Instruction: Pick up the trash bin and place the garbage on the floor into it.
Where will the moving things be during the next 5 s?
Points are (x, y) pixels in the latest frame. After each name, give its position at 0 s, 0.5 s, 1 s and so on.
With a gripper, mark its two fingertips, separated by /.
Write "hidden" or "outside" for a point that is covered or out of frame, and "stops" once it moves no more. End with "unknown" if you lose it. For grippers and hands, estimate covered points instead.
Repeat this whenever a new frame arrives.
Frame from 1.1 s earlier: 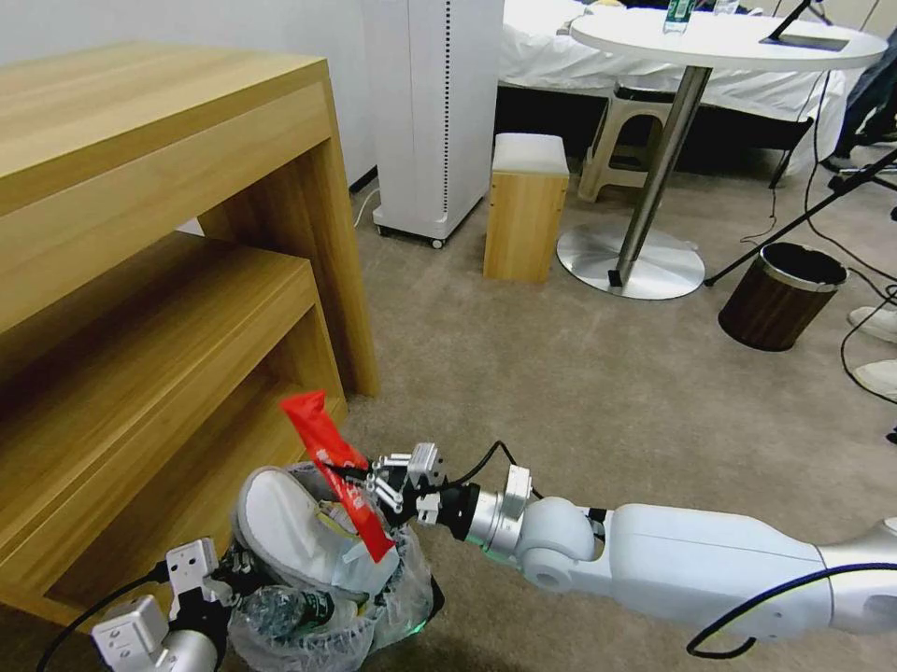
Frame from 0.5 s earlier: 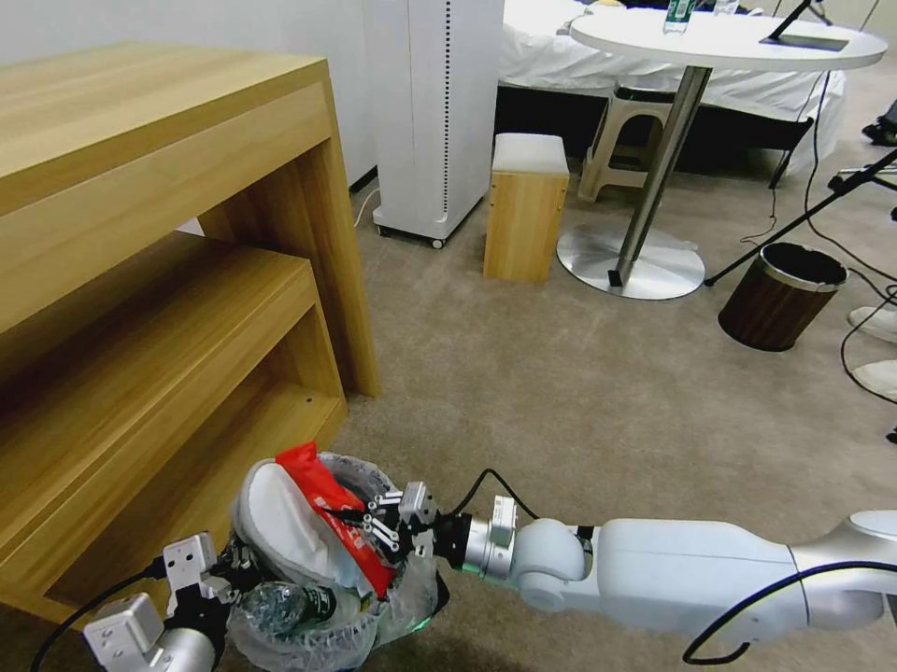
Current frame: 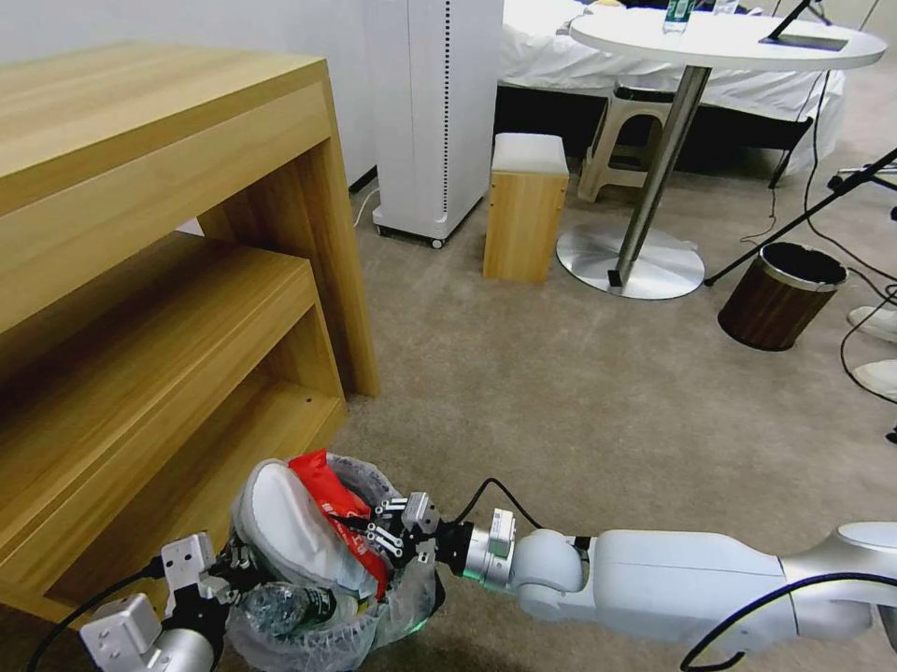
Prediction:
red plastic wrapper: (341, 519) (335, 519) (335, 531) (336, 541) (335, 543) (330, 535) (318, 532) stops
trash bin with plastic liner: (334, 567) (332, 571) (330, 582) (327, 590) (326, 590) (325, 584) (315, 581) (310, 582) (305, 583) stops
white slipper: (299, 531) (292, 532) (290, 543) (291, 552) (293, 553) (291, 547) (276, 546) (281, 541) stops
plastic bottle with green label: (293, 608) (287, 610) (286, 619) (286, 625) (285, 620) (282, 606) (269, 608) (266, 608) (263, 609) stops
robot's left gripper: (252, 530)/(253, 530) (250, 532)/(251, 531) (250, 544)/(251, 544) (252, 556)/(253, 556) (255, 555)/(256, 555) (256, 550)/(256, 550) (241, 556)/(252, 552) (220, 552)/(266, 535) (191, 540)/(258, 517) (174, 522)/(244, 499) (175, 516)/(248, 492)
robot's right gripper: (341, 506)/(336, 516) (344, 487)/(321, 534) (355, 456)/(316, 520) (413, 392)/(369, 439) (477, 351)/(431, 391) (543, 339)/(493, 370) (552, 336)/(501, 362) (545, 332)/(492, 359) (549, 325)/(495, 348) (560, 320)/(504, 342) (570, 319)/(514, 340)

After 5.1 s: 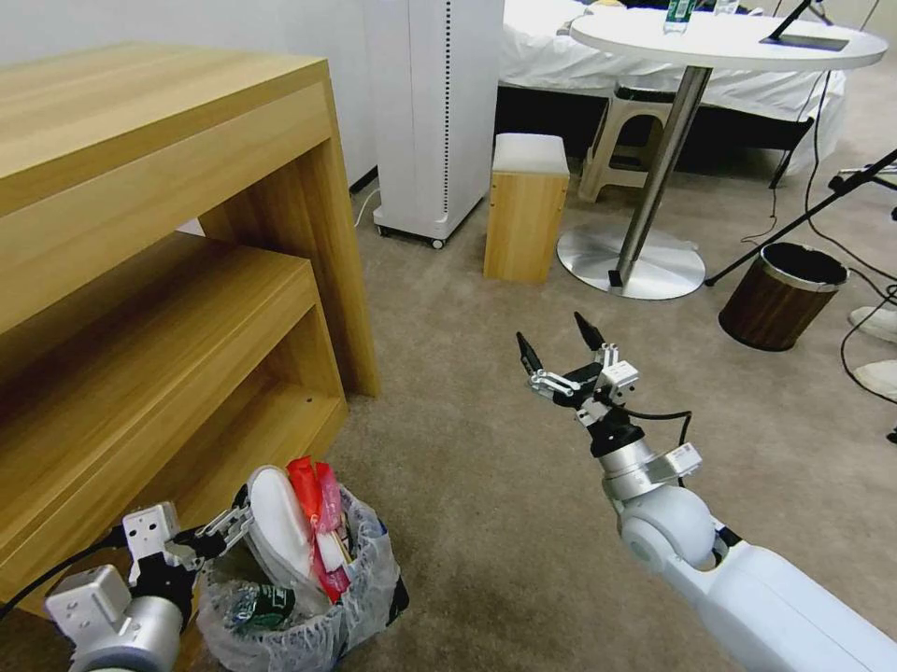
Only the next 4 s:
robot's left gripper: (175, 515)/(249, 491) (166, 506)/(245, 483) (170, 518)/(250, 494) (172, 514)/(255, 496) (163, 483)/(248, 467) (178, 488)/(260, 472) (191, 487)/(267, 473) (204, 474)/(277, 462) (209, 474)/(281, 462)
robot's right gripper: (580, 316)/(522, 336) (718, 300)/(647, 294) (744, 350)/(672, 340) (720, 384)/(652, 375) (711, 405)/(641, 392) (732, 414)/(659, 399) (725, 422)/(652, 406) stops

